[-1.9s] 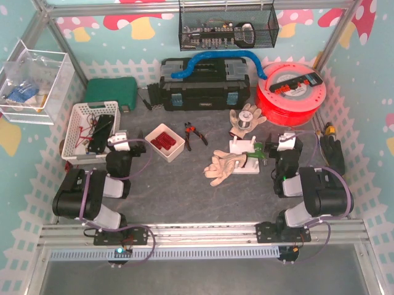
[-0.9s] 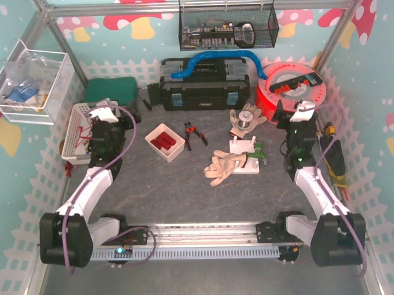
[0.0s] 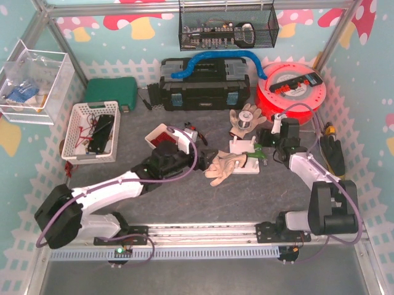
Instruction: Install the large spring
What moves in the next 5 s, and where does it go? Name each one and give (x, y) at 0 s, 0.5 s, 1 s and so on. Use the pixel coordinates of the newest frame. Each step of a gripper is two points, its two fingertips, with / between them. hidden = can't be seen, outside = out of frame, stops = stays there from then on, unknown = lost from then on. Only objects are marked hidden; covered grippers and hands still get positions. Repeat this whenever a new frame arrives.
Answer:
green spray nozzle: (257, 153) (257, 153) (258, 154) (265, 145) (282, 149) (281, 151) (280, 152) hidden hidden hidden hidden
robot's left gripper: (200, 143)/(217, 151) (187, 146)/(206, 153) (190, 145)/(208, 154) (190, 146)/(208, 154) (186, 146)/(205, 154) (180, 143)/(200, 150) (169, 143)/(189, 144) (172, 153)/(191, 157) (171, 148)/(190, 153) stops
robot's right gripper: (257, 131)/(270, 132) (251, 138)/(262, 138) (253, 145)/(261, 145) (262, 134)/(270, 134) (285, 140)/(293, 144) (281, 143)/(292, 149) (264, 129)/(276, 131) (240, 146)/(247, 145) (239, 150)/(247, 149) (241, 151)/(242, 151) (243, 145)/(243, 144)

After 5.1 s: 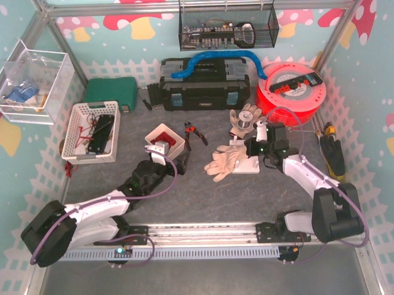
beige work glove: (226, 161) (258, 145) (277, 146) (281, 149) stops
robot's left gripper: (170, 148)/(189, 153) (170, 147)/(189, 152) (170, 147)/(189, 152) (164, 147)/(184, 149) (146, 143)/(162, 138) (150, 131)/(159, 126) (158, 128)/(168, 129) (157, 132)/(166, 135) stops
robot's right gripper: (245, 142)/(246, 142) (278, 125)/(279, 125) (303, 132)/(303, 132) (293, 131)/(304, 137) (250, 125)/(271, 127) (235, 141)/(256, 140) stops

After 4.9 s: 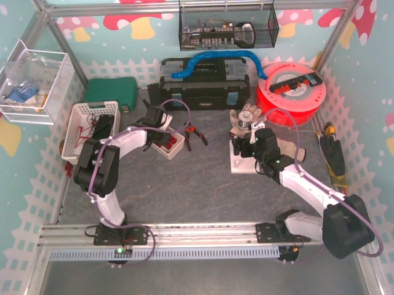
robot's left gripper: (161, 135)/(166, 137) (157, 130)/(164, 133) (157, 133)/(164, 137) (160, 132)/(164, 133) (158, 126)/(164, 127) (161, 121)/(169, 122) (159, 132)/(167, 133) (169, 127)/(174, 123) (168, 135)/(173, 131) (166, 139)/(172, 133) (165, 138)/(169, 135)

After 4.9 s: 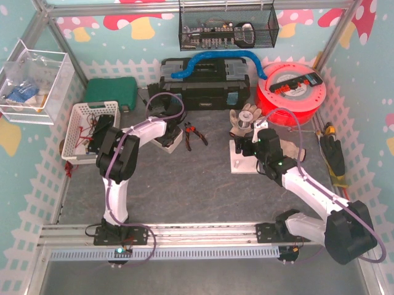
large red spring: hidden hidden hidden hidden (201, 158) (201, 158) (203, 158) (210, 154) hidden hidden hidden
robot's left gripper: (165, 139)/(169, 135) (166, 134)/(170, 130) (166, 117)/(172, 114) (203, 151)/(207, 155) (203, 155)/(207, 160) (203, 158)/(206, 163) (202, 157)/(206, 162) (196, 146)/(210, 161) (177, 137)/(197, 144) stops
robot's right gripper: (235, 137)/(256, 135) (235, 137)/(256, 135) (233, 139)/(254, 136) (219, 142)/(232, 140) (193, 156)/(203, 149) (194, 154)/(199, 152) (196, 157)/(203, 154) (202, 153)/(206, 151) (239, 129)/(246, 129) (252, 127)/(258, 128) (253, 127)/(259, 128)

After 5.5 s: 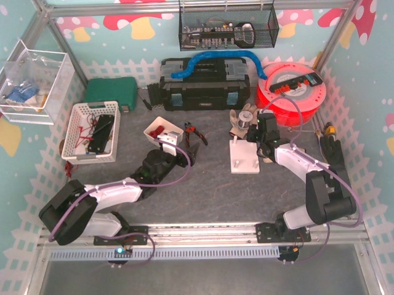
robot's left gripper: (180, 137)/(199, 144) (179, 137)/(198, 144) (179, 136)/(198, 144) (178, 135)/(197, 142) (177, 135)/(197, 142) (170, 132)/(191, 135) (154, 127)/(164, 126) (156, 122)/(163, 122) (151, 131)/(159, 131) stops
robot's right gripper: (252, 128)/(258, 129) (252, 127)/(258, 128) (252, 128)/(259, 129) (251, 133)/(258, 133) (249, 135)/(258, 136) (243, 124)/(258, 123) (232, 132)/(252, 130) (242, 128)/(264, 129) stops

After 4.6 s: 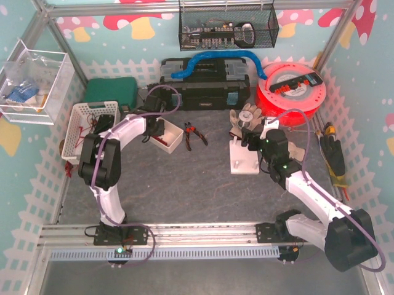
large red spring: hidden hidden (159, 132) hidden (157, 130) (166, 113) (162, 136) (165, 136) (172, 128) (179, 120) (183, 114)
robot's left gripper: (152, 131)/(158, 131) (153, 130)/(160, 130) (150, 131)/(158, 131) (154, 137)/(160, 137) (155, 128)/(161, 128) (163, 113)/(169, 113) (159, 131)/(164, 130) (161, 132)/(166, 131) (159, 124)/(165, 123) (176, 111)/(182, 111) (178, 107)/(183, 107)
robot's right gripper: (243, 128)/(264, 129) (243, 129)/(264, 129) (243, 129)/(264, 130) (243, 129)/(264, 130) (242, 130)/(263, 130) (225, 130)/(241, 130) (219, 131)/(234, 131) (221, 130)/(238, 129) (220, 129)/(237, 129) (195, 128)/(200, 135) (190, 119)/(189, 126)

